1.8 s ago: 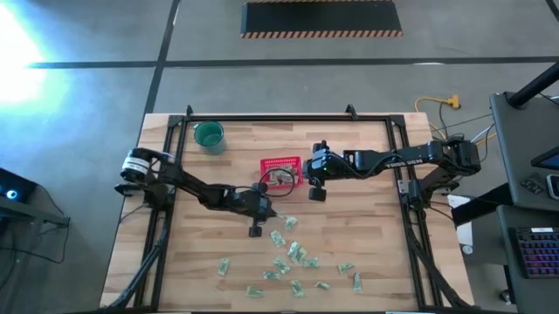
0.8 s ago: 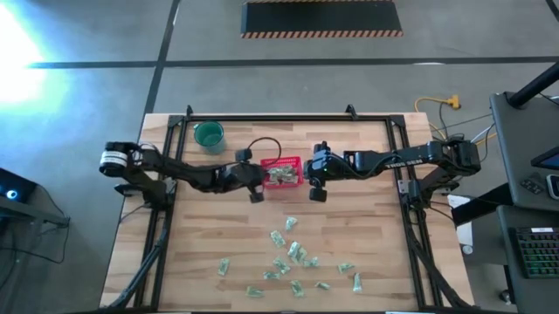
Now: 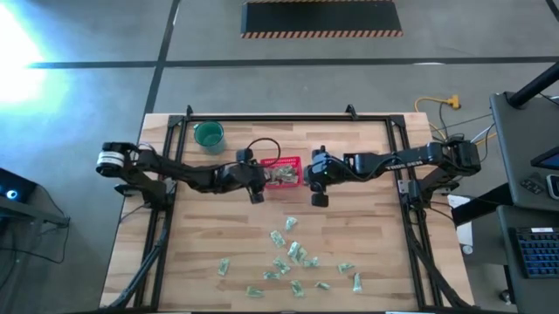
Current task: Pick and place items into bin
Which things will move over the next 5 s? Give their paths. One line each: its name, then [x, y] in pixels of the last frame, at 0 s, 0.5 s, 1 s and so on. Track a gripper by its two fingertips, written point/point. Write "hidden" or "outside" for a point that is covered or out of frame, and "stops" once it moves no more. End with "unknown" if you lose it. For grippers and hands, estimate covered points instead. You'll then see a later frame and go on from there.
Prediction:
folded green banknote: [291, 223] [291, 223] [291, 223] [290, 223] [290, 223] [288, 208] [287, 188] [289, 161] [287, 167] stops
robot's left gripper: [268, 166]/[271, 176] [261, 195]/[260, 206] [245, 239]/[240, 251] [241, 248]/[235, 259] [241, 248]/[235, 259] [241, 247]/[235, 259] [240, 247]/[235, 258] [241, 246]/[235, 257] [241, 246]/[235, 257] [232, 245]/[228, 256] [229, 258]/[226, 268]
robot's right gripper: [303, 185]/[304, 180] [301, 212]/[300, 207] [296, 225]/[294, 222] [290, 226]/[288, 221] [292, 226]/[290, 221] [291, 220]/[291, 220] [290, 182]/[290, 182] [291, 160]/[291, 160] [291, 163]/[293, 159] [298, 178]/[299, 171] [301, 190]/[302, 183]

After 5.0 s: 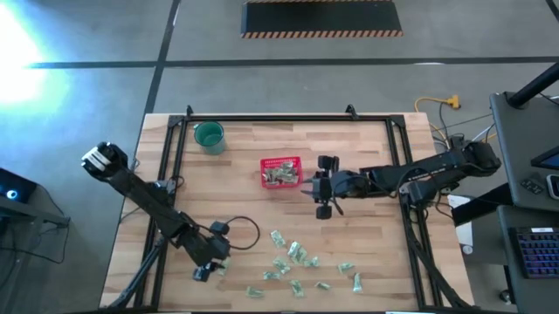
folded green banknote: [224, 267] [224, 267] [223, 267] [223, 265] hidden [244, 222] [262, 180] [273, 167] stops
robot's left gripper: [229, 258]/[226, 268] [229, 261]/[225, 271] [229, 260]/[225, 269] [227, 258]/[225, 263] [233, 260]/[233, 261] [253, 220]/[253, 220] [268, 172]/[268, 172] [276, 164]/[276, 165] [276, 160]/[277, 166] [262, 174]/[262, 181] [253, 200]/[252, 208]
robot's right gripper: [301, 190]/[302, 183] [302, 191]/[302, 185] [303, 191]/[303, 186] [303, 190]/[303, 186] [303, 190]/[303, 186] [303, 190]/[303, 186] [303, 190]/[303, 186] [303, 190]/[304, 186] [304, 191]/[304, 186] [316, 211]/[316, 207] [332, 255]/[332, 250]

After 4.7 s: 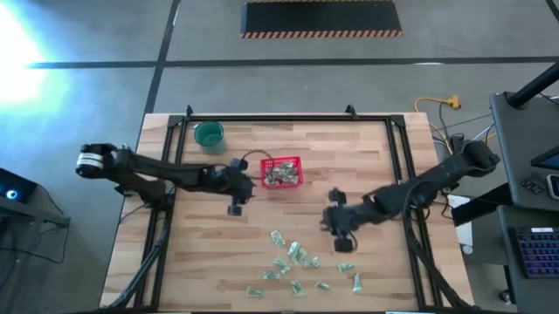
folded green banknote: [345, 267] [345, 267] [345, 267] [345, 267] [345, 267] [343, 263] [340, 259] [328, 240] [302, 200] [286, 176] [284, 174]
robot's left gripper: [256, 186]/[255, 193] [251, 203]/[250, 211] stops
robot's right gripper: [321, 229]/[321, 224] [339, 266]/[338, 261] [342, 271]/[342, 267] [346, 266]/[346, 262] [346, 266]/[347, 261] [346, 267]/[347, 260] [344, 261]/[344, 261] [327, 233]/[327, 233] [311, 181]/[311, 181] [289, 163]/[289, 163] [286, 165]/[287, 163]

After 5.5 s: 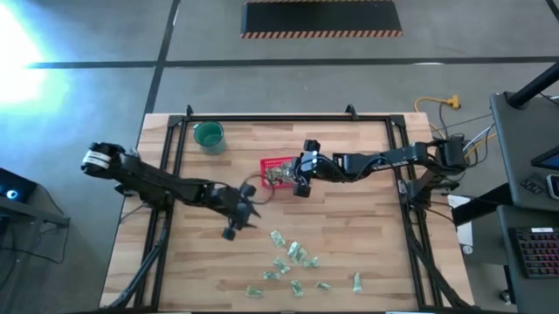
folded green banknote: [278, 238] [278, 238] [278, 239] [277, 240] [278, 222] [279, 189] [278, 179] stops
robot's left gripper: [260, 217]/[257, 224] [275, 227]/[271, 234] [278, 234]/[273, 241] [275, 237]/[274, 238] [277, 224]/[277, 224] [275, 180]/[275, 181] [270, 165]/[270, 166] [270, 163]/[271, 170] [261, 171]/[263, 179] [256, 174]/[258, 182] [256, 175]/[257, 182]
robot's right gripper: [289, 170]/[291, 163] [303, 181]/[304, 175] [308, 189]/[308, 184] [310, 189]/[310, 185] [310, 189]/[311, 186] [311, 190]/[311, 186] [311, 190]/[311, 186] [312, 190]/[312, 187] [328, 229]/[328, 226] [348, 261]/[348, 257] [348, 279]/[348, 276]

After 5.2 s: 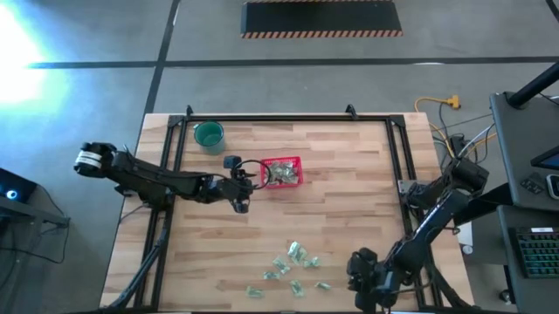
folded green banknote: hidden [357, 282] [357, 281] [355, 279] [354, 279] [354, 279] [353, 279] [353, 279] hidden hidden [294, 168]
robot's right gripper: [349, 288]/[349, 284] [353, 287]/[355, 284] [359, 282]/[361, 279] [357, 279]/[361, 273] [354, 281]/[360, 273] [350, 283]/[355, 275] [351, 282]/[355, 275] [345, 273]/[346, 273] [323, 241]/[324, 241] [308, 187]/[308, 187] [293, 158]/[293, 158]

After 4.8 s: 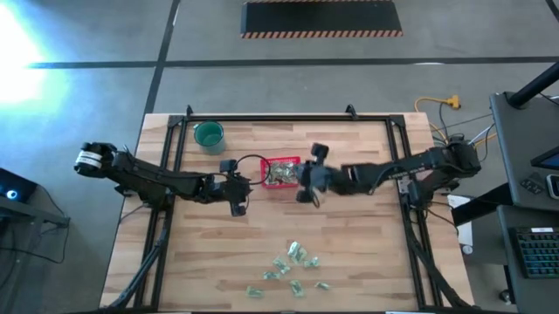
folded green banknote: [294, 174] [293, 160] [290, 164] [289, 168] stops
robot's left gripper: [251, 180]/[252, 188] [251, 181]/[252, 189] [250, 181]/[252, 189] [253, 200]/[252, 208] [250, 245]/[245, 252] [246, 285]/[239, 292] [254, 288]/[247, 295] [255, 285]/[249, 292] [255, 284]/[249, 291] [254, 287]/[249, 294] [254, 289]/[248, 296]
robot's right gripper: [294, 165]/[294, 165] [292, 158]/[292, 158] [290, 159]/[290, 158] [294, 166]/[296, 158] [308, 185]/[308, 178] [311, 190]/[311, 183] stops

